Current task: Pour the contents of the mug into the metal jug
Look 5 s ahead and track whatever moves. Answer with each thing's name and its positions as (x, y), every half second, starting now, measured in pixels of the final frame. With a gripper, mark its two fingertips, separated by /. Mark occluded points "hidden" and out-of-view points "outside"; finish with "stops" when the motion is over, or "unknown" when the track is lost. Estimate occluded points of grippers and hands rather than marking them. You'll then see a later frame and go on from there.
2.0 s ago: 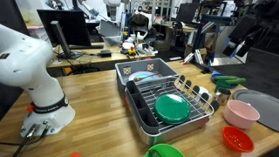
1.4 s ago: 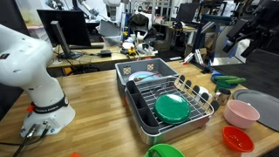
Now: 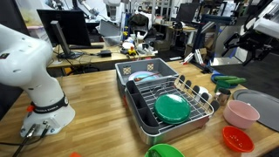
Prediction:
gripper: (242, 64)/(223, 55) (239, 83)/(221, 73) (237, 86)/(220, 75) (233, 88)/(217, 77) (228, 99)/(217, 88) (227, 100)/(217, 88) (222, 99)/(214, 88) (216, 100)/(212, 91) (213, 102)/(209, 93) (211, 101)/(208, 93) (208, 99)/(206, 96)

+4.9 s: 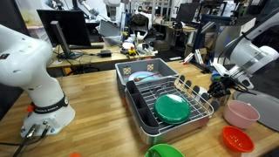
white mug: (201, 94) (201, 91) (200, 89) (202, 82) (211, 77) (227, 77) (232, 77) (235, 76) (245, 79) (250, 81) (250, 81)
gripper: (208, 99)/(206, 95) (207, 97)/(207, 96) (205, 93)/(205, 92) (210, 85)/(209, 84) (219, 80)/(219, 79) (238, 79)/(237, 78) (243, 80)/(242, 79) (243, 80)/(243, 79) (259, 79)/(258, 78) (261, 82)/(261, 81) (261, 81)/(261, 80)

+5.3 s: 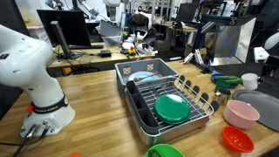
white mug: (250, 81) (250, 77) (242, 72) (237, 75) (234, 77) (236, 76) (239, 75) (236, 73) (237, 74) (235, 74) (231, 74)
gripper: (261, 81)/(260, 80) (262, 75)/(261, 74) (252, 68)/(251, 67) (244, 70)/(243, 69) (241, 72)/(240, 72) (241, 72)/(240, 71) (245, 69)/(244, 69) (242, 69)/(241, 68) (242, 69)/(241, 68) (239, 69)/(237, 68) (235, 67)/(234, 66)

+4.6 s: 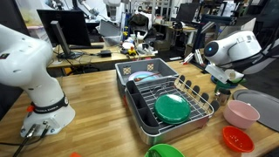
white mug: (234, 75) (230, 74) (229, 75) (229, 75) (229, 75) (229, 75) (228, 76) (228, 78) (228, 78) (227, 78) (223, 70)
gripper: (238, 69)/(236, 68) (235, 67)/(234, 66) (235, 68)/(234, 67) (234, 66)/(233, 65) (235, 65)/(233, 64) (235, 64)/(233, 64) (234, 63)/(233, 63) (232, 64)/(230, 64) (233, 64)/(231, 64) (232, 64)/(231, 63) (229, 59)/(228, 58)

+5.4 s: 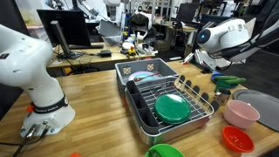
white mug: (221, 62) (214, 64) (203, 73) (194, 82) (193, 80) (194, 77) (195, 80) (196, 83) (196, 87) stops
gripper: (229, 56)/(228, 55) (220, 60)/(219, 59) (209, 72)/(209, 71) (199, 81)/(198, 80) (198, 81)/(198, 80) (200, 75)/(199, 74) (202, 79)/(202, 78) (204, 83)/(203, 82) (205, 86)/(202, 82) (212, 80)/(204, 72) (222, 73)/(214, 64)

